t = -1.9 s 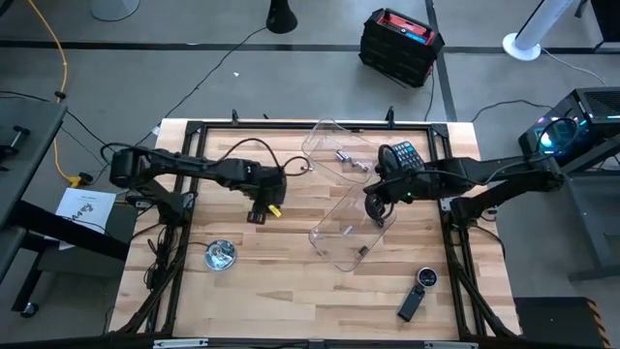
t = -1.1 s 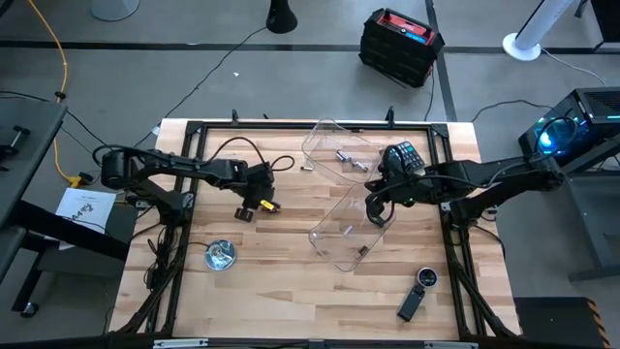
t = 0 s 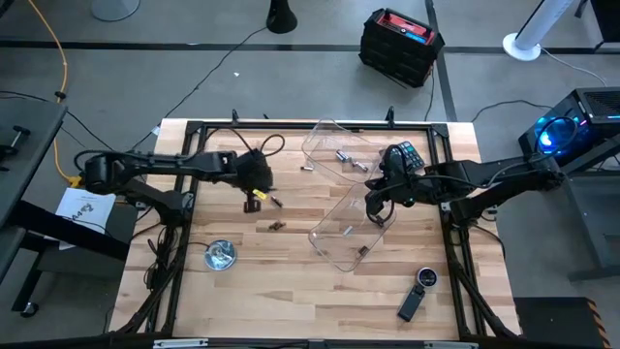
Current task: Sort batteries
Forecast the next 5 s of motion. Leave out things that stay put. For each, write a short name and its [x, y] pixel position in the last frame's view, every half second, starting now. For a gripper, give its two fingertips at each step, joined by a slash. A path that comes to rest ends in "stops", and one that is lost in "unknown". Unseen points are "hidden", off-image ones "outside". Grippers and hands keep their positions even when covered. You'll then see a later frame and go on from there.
dark battery: [276, 202] [303, 220] [329, 238] [334, 241] stops
dark battery: [277, 226] [281, 227] [284, 228] [283, 238] [284, 238] [285, 238] stops
robot's left gripper: [267, 191]/[267, 192] [326, 221]/[326, 222] [310, 219]/[307, 231] [274, 228]/[273, 238] [278, 230]/[279, 239] [280, 230]/[280, 237] [296, 210]/[296, 210] [329, 225]/[328, 233] [295, 227]/[294, 239] [285, 232]/[288, 242] [286, 216]/[287, 217]
robot's right gripper: [366, 183]/[366, 183] [366, 179]/[366, 179] [367, 178]/[367, 178] [369, 178]/[369, 178] [370, 177]/[370, 177] [371, 176]/[371, 176] [372, 173]/[372, 173] [372, 169]/[372, 169] stops

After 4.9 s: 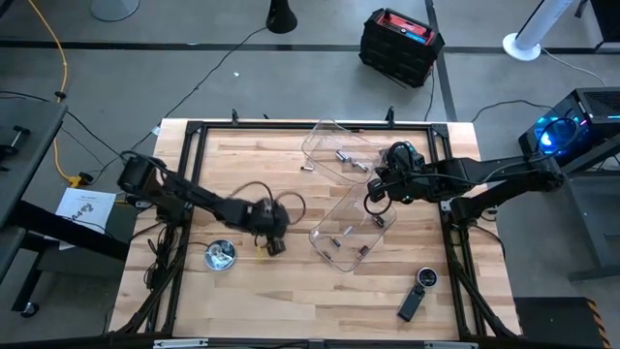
dark battery: [334, 241] [334, 241] [335, 240] [336, 238] [336, 238] [336, 238] [347, 240] [359, 242] stops
dark battery: [282, 236] [314, 236] [323, 239] [318, 244] stops
robot's left gripper: [283, 227]/[283, 228] [319, 201]/[319, 202] [337, 229]/[336, 233] [313, 198]/[313, 212] [271, 199]/[268, 210] [273, 208]/[271, 215] [305, 189]/[305, 191] [345, 217]/[343, 226] [309, 153]/[311, 165] [295, 163]/[295, 174] [301, 166]/[301, 177]

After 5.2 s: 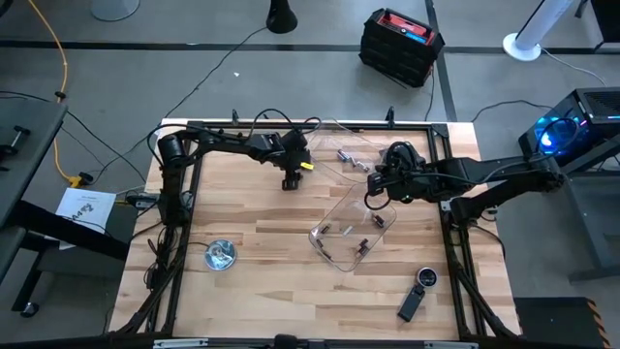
clear tray with silver batteries: [342, 151] [342, 151] [342, 151] [342, 151] [342, 151] [334, 162] [325, 172] [321, 175] stops
clear tray with dark batteries: [353, 228] [353, 228] [353, 228] [353, 228] [353, 228] [353, 236] stops
silver battery: [306, 169] hidden hidden hidden [326, 161] [316, 166] [304, 173] [299, 178] stops
robot's left gripper: [302, 167]/[301, 178] [300, 177]/[300, 178] [317, 146]/[317, 146] [317, 143]/[319, 153] [294, 103]/[298, 109] [264, 102]/[264, 103] [233, 94]/[233, 94] [215, 95]/[215, 95] stops
robot's right gripper: [376, 167]/[376, 167] [375, 169]/[375, 169] [376, 163]/[376, 163] [370, 150]/[370, 150] [367, 122]/[367, 122] [356, 137]/[356, 137] [323, 149]/[323, 149] [335, 127]/[335, 127] [362, 132]/[362, 132] [356, 130]/[356, 130] [345, 135]/[345, 135]

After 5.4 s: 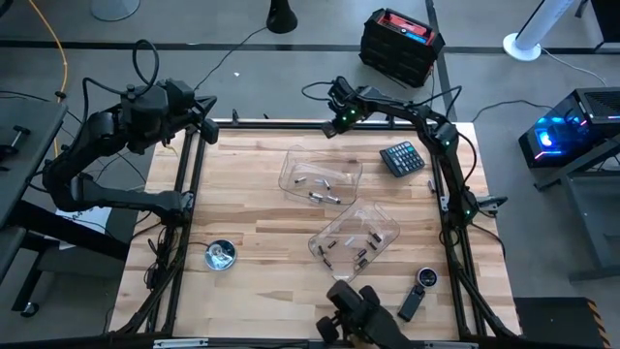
robot's left gripper: [215, 98]/[215, 98] [216, 98]/[216, 98] [217, 98]/[217, 98] [217, 98]/[217, 98] [217, 98]/[217, 98] [218, 98]/[218, 98] [218, 98]/[218, 98] [222, 101]/[222, 101] [223, 103]/[223, 103] [214, 79]/[214, 79] [240, 91]/[240, 91]
robot's right gripper: [336, 132]/[336, 132] [334, 133]/[334, 133] [331, 129]/[331, 129] [336, 129]/[336, 129] [336, 130]/[336, 130] [343, 128]/[343, 128] [341, 145]/[344, 140] [347, 155]/[349, 150] [348, 156]/[350, 154] [351, 130]/[351, 130] [334, 179]/[334, 178]

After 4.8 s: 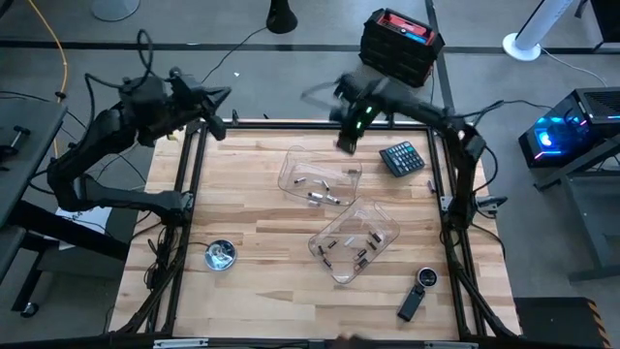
clear tray with silver batteries: [321, 175] [321, 175] [321, 175] [321, 175] [296, 183] [291, 184] stops
clear tray with dark batteries: [355, 240] [355, 240] [355, 240] [355, 240] [355, 240] [355, 240] [355, 240] [355, 240] [355, 240] [358, 234] [364, 224]
dark battery: [321, 250] [321, 250] [321, 250] [321, 250] [321, 250] [321, 250] [321, 250] [321, 250] [321, 250] [324, 244] [330, 234]
silver battery: [300, 180] [300, 180] [300, 180] [300, 180] [281, 187] stops
silver battery: hidden hidden [314, 203] [314, 203] [297, 204] [293, 208] stops
dark battery: [354, 172] [354, 172] [354, 172] [354, 172] [355, 173] [356, 174] hidden hidden [360, 252] [362, 247] [363, 240]
robot's left gripper: [229, 88]/[229, 88] [254, 95]/[254, 95] [275, 113]/[275, 113] [303, 132]/[303, 132] [279, 136]/[279, 136] [253, 140]/[253, 140] [255, 139]/[255, 139] [259, 127]/[259, 127] stops
robot's right gripper: [338, 147]/[338, 147] [334, 184]/[335, 177] [367, 169]/[371, 160] [380, 174]/[384, 172] [339, 169]/[340, 169] [354, 172]/[359, 167] [354, 178]/[358, 172] [362, 173]/[363, 172] [372, 227]/[375, 223] [405, 195]/[414, 189] [370, 201]/[378, 196]

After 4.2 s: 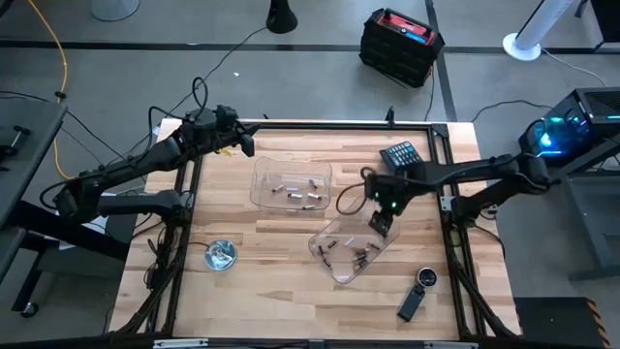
clear tray with dark batteries: [355, 240] [361, 230] [367, 220] [370, 213] stops
dark battery: [360, 258] [363, 249] [365, 241] [366, 236] stops
dark battery: [321, 250] [327, 240] [333, 230] [336, 224] stops
dark battery: [360, 252] [362, 244] [364, 236] stops
silver battery: hidden hidden hidden [431, 186] [431, 186] [430, 186] [427, 184] [421, 179] hidden hidden [271, 207]
robot's left gripper: [260, 125]/[260, 125] [260, 124]/[260, 124] [260, 124]/[260, 124] [260, 125]/[260, 125] [261, 125]/[261, 125] [262, 123]/[262, 123] [262, 123]/[262, 123] [261, 122]/[261, 122] [252, 115]/[252, 115] [254, 122]/[254, 122] [246, 147]/[246, 147]
robot's right gripper: [376, 225]/[381, 217] [390, 192]/[399, 187] [349, 213]/[355, 208] [370, 190]/[376, 182] [417, 182]/[427, 181] [421, 184]/[432, 182] [422, 190]/[428, 189] [422, 185]/[423, 185] [354, 135]/[354, 135] [304, 176]/[308, 173] [332, 148]/[335, 146]

